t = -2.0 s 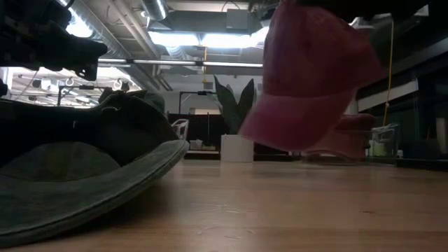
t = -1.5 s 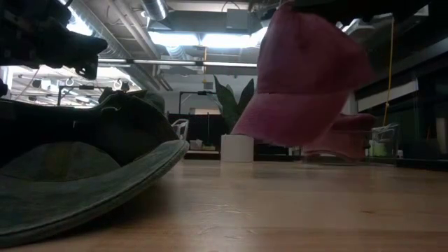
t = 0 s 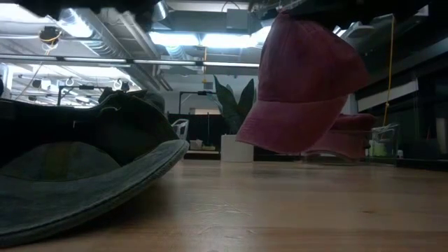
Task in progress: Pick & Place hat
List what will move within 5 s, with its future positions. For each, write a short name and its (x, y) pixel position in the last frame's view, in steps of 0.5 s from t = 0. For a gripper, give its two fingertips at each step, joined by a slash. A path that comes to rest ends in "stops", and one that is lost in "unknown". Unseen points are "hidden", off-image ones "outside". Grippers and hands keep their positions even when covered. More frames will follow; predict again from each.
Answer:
pink baseball cap: (306, 83) (306, 81) (305, 74) (303, 73) (282, 71) (262, 70) (250, 68) (253, 70) (258, 72) (266, 80) (285, 70)
robot's left gripper: outside (231, 5)/outside (269, 3)/outside (278, 23)/(283, 14) (277, 24)/(277, 24) (241, 29)/(241, 29) (238, 32)/(238, 32) (241, 31)/(241, 31) (238, 36)/(238, 36) (236, 39)/(238, 35) (227, 42)/(230, 37)
robot's right gripper: (287, 16)/(285, 20) (287, 15)/(285, 20) (291, 2)/(288, 6) outside/(287, 0) outside/(286, 4) (283, 26)/(279, 41) (274, 5)/(271, 22) (249, 18)/(248, 34) (251, 33)/(251, 34) (255, 41)/(255, 41) (272, 46)/(272, 46)

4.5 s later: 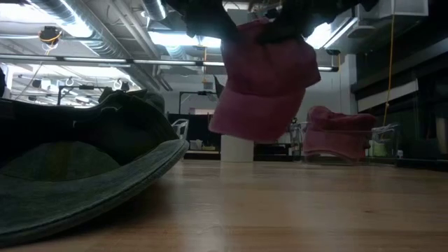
pink baseball cap: (266, 80) (285, 70) (304, 61) (320, 56) (330, 58) (342, 50) (349, 46) (352, 58) (340, 73) (334, 90) (332, 108)
robot's left gripper: (236, 39)/(238, 35) (227, 42)/(230, 37) (217, 37)/(216, 31) (216, 36)/(216, 26) (215, 36)/(217, 26) (217, 35)/(219, 24) (218, 34)/(219, 24) (209, 44)/(209, 35) stops
robot's right gripper: (255, 41)/(255, 41) (272, 46)/(272, 46) (299, 22)/(299, 22) (310, 25)/(310, 25) (318, 30)/(318, 30) (332, 26)/(332, 25) (340, 20)/(340, 20) (343, 32)/(343, 31) (325, 51)/(325, 50) (322, 64)/(321, 64) (317, 85)/(317, 84)

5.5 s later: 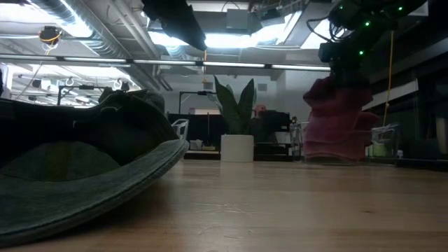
pink baseball cap: (337, 111) (345, 105) (344, 113) (343, 119) (344, 119) (342, 117) (342, 118) (342, 121) stops
robot's right gripper: (326, 89)/(326, 88) (338, 82)/(338, 82) (332, 94)/(331, 93) (332, 98)/(333, 98) (332, 99)/(334, 99) (323, 83)/(331, 83) (321, 80)/(322, 80) (334, 96)/(334, 96) (338, 110)/(338, 110) (331, 102)/(332, 102) (311, 63)/(311, 64)

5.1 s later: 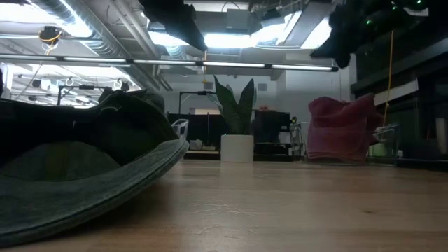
robot's left gripper: (205, 49)/(201, 42) (205, 48)/(201, 42) (214, 41)/(210, 35) (214, 40)/(211, 34) (217, 37)/(214, 29) (217, 36)/(214, 29) (216, 38)/(215, 28) (178, 39)/(170, 20) (125, 38)/(109, 14) (121, 49)/(106, 28) (76, 75)/(58, 57)
robot's right gripper: (310, 53)/(309, 54) (326, 40)/(325, 42) (332, 41)/(331, 43) (340, 57)/(339, 58) (346, 63)/(345, 64) (364, 60)/(363, 61) (358, 60)/(357, 61) stops

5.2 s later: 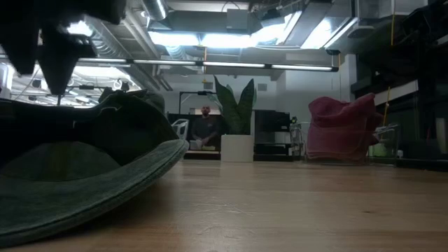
dark green baseball cap: (78, 162) (78, 164) (96, 165) (123, 163) (194, 142) (227, 119) (216, 104) (227, 103) (226, 123) (229, 129) (231, 138)
robot's left gripper: (61, 97)/(30, 78) (81, 147)/(48, 142) (114, 181)/(91, 185) (125, 180)/(122, 182) (186, 144)/(186, 146) (209, 71)/(210, 73) (191, 82)/(190, 84) (204, 97)/(203, 103) (209, 98)/(207, 112) (217, 106)/(219, 119) (164, 116)/(145, 105)

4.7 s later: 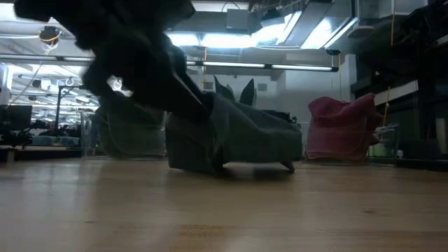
dark green baseball cap: (231, 133) (231, 141) (232, 149) (238, 153) (241, 154) (243, 155) (246, 152) (242, 129) (238, 107) (231, 93) (235, 104)
robot's left gripper: (208, 109)/(206, 116) (166, 105)/(150, 96) (200, 104)/(199, 109) (199, 146)/(194, 158) (227, 114)/(226, 121) (219, 144)/(215, 149) (228, 168)/(225, 173) (225, 159)/(224, 161) (218, 62)/(218, 63) (219, 43)/(219, 44) (217, 47)/(217, 48)

